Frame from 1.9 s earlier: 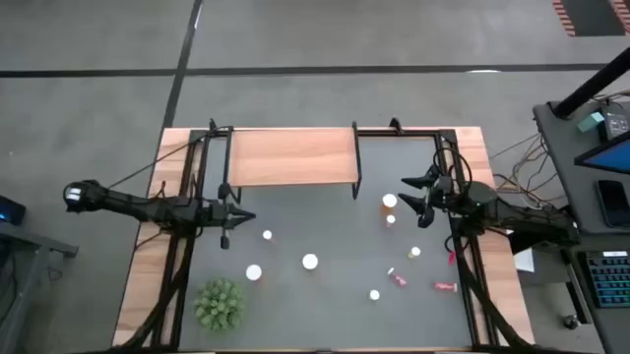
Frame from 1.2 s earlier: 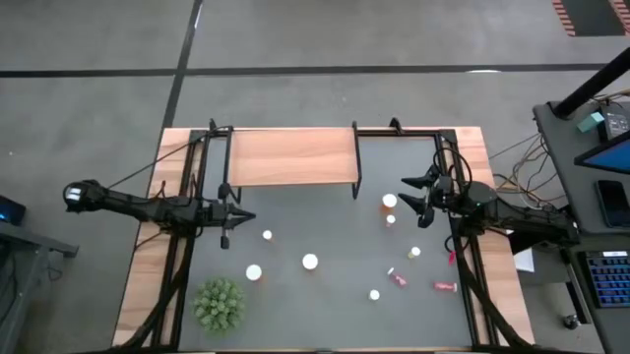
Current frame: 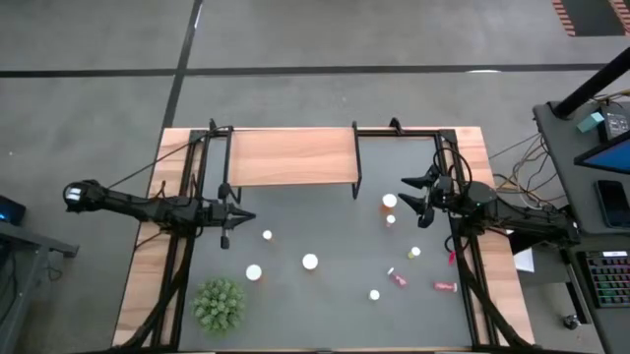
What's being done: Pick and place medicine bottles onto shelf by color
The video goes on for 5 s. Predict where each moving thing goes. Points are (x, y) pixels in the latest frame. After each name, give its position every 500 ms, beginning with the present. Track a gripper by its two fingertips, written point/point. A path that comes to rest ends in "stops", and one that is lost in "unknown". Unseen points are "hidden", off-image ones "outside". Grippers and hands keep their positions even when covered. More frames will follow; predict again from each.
robot's left gripper: (256, 217)/(256, 217) (256, 217)/(256, 217) (256, 217)/(256, 217) (256, 217)/(256, 217) (256, 217)/(256, 217) (256, 217)/(256, 217) (231, 190)/(231, 190) (233, 181)/(233, 181) (256, 175)/(256, 175) (284, 216)/(284, 216) (275, 242)/(275, 242)
robot's right gripper: (395, 196)/(397, 183) (394, 196)/(397, 183) (394, 196)/(397, 183) (394, 196)/(397, 183) (394, 196)/(397, 183) (394, 196)/(397, 183) (398, 191)/(399, 180) (411, 179)/(412, 166) (405, 182)/(409, 167) (408, 178)/(410, 164) (411, 178)/(414, 162)

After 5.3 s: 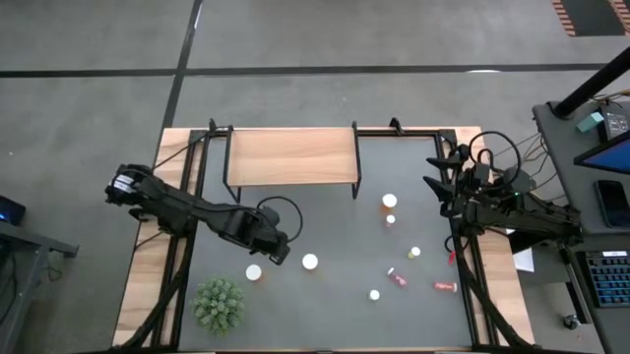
robot's left gripper: (268, 241)/(269, 242) (258, 231)/(270, 237) (261, 231)/(272, 237) (261, 231)/(273, 237) (266, 234)/(271, 237) (276, 236)/(281, 240) (274, 205)/(278, 211) (252, 139)/(256, 144) (245, 131)/(250, 135) (247, 133)/(252, 137) (248, 136)/(253, 140)

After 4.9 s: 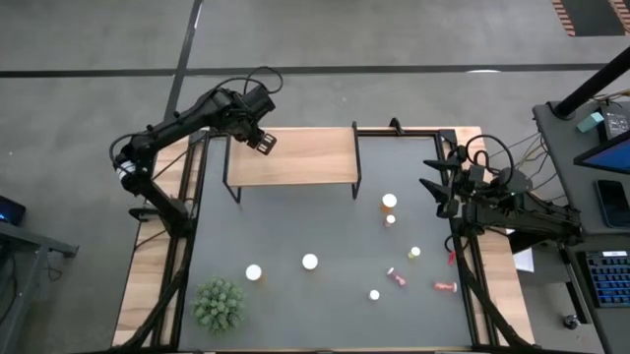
large white-capped orange bottle: (310, 264) (310, 264) (310, 264) (310, 264) (310, 264) (310, 264) (310, 264) (310, 264) hidden hidden (306, 235)
robot's left gripper: (248, 136)/(253, 139) (246, 135)/(254, 141) (244, 129)/(252, 135) (292, 175)/(295, 188) (299, 234)/(298, 249) (273, 221)/(272, 236) (261, 216)/(259, 231) stops
robot's right gripper: (408, 180)/(411, 164) (408, 180)/(411, 164) (402, 185)/(404, 168) (374, 209)/(372, 192) (348, 247)/(345, 231) (326, 267)/(324, 251) (316, 277)/(314, 254) (312, 269)/(313, 248) (308, 271)/(308, 253) (309, 268)/(309, 255) (309, 253)/(309, 237)

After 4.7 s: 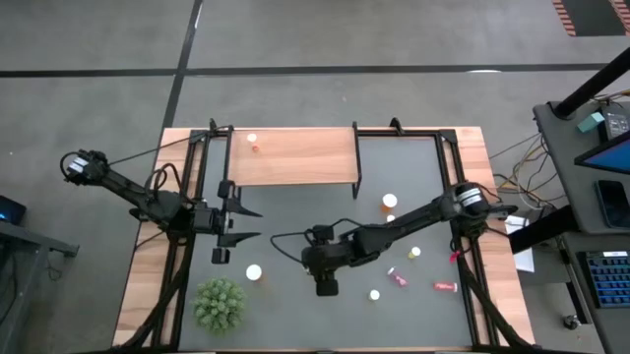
large white-capped orange bottle: hidden (306, 235) (306, 183) (304, 165) stops
robot's left gripper: (262, 218)/(261, 233) (263, 218)/(261, 233) (262, 218)/(261, 233) (261, 217)/(259, 232) (260, 216)/(259, 231) (260, 216)/(259, 231) (262, 217)/(261, 232) (266, 220)/(265, 235) (286, 231)/(284, 245) (291, 261)/(294, 270) (252, 264)/(260, 272)
robot's right gripper: (308, 271)/(307, 256) (305, 237)/(306, 222) (305, 184)/(308, 170) (302, 166)/(306, 153) (299, 168)/(302, 155) (298, 170)/(303, 153) (320, 183)/(325, 164) (344, 221)/(346, 201) (361, 220)/(361, 198) (375, 221)/(373, 198) (373, 224)/(371, 202)

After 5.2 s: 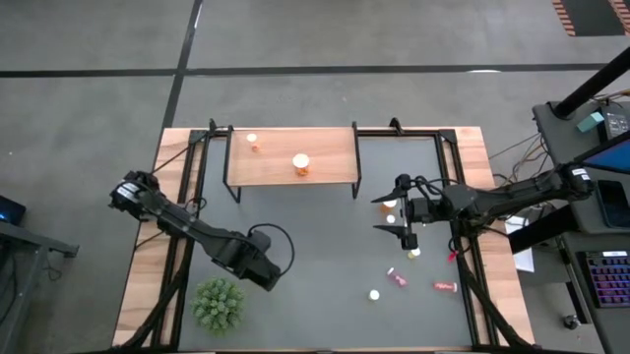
robot's left gripper: (249, 263)/(260, 272) (246, 264)/(262, 276) (247, 265)/(260, 275) (253, 271)/(262, 278) (266, 239)/(274, 251) (267, 172)/(273, 183) (263, 141)/(270, 151) (268, 144)/(275, 154) (268, 142)/(277, 155) (265, 137)/(270, 150) (274, 148)/(274, 149)

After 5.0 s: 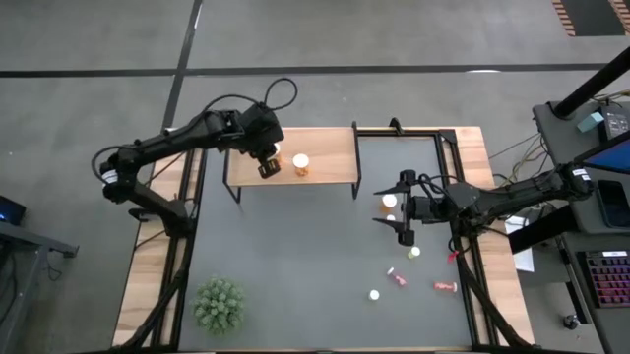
large white-capped orange bottle: (275, 152) (280, 150) (285, 149) (291, 149) (296, 149) stops
robot's left gripper: (274, 148)/(274, 149) (283, 145)/(283, 145) (279, 141)/(279, 141) (290, 143)/(291, 143) (295, 142)/(295, 142) (297, 137)/(297, 137) (282, 153)/(282, 153) (287, 149)/(287, 149) (287, 143)/(287, 144) (301, 182)/(301, 182) (298, 227)/(298, 227)
robot's right gripper: (372, 217)/(373, 194) (372, 216)/(373, 194) (372, 216)/(373, 194) (372, 216)/(373, 193) (371, 215)/(373, 192) (371, 215)/(373, 192) (371, 214)/(373, 192) (371, 214)/(373, 192) (371, 214)/(373, 192) (369, 218)/(369, 197) (379, 228)/(388, 215)

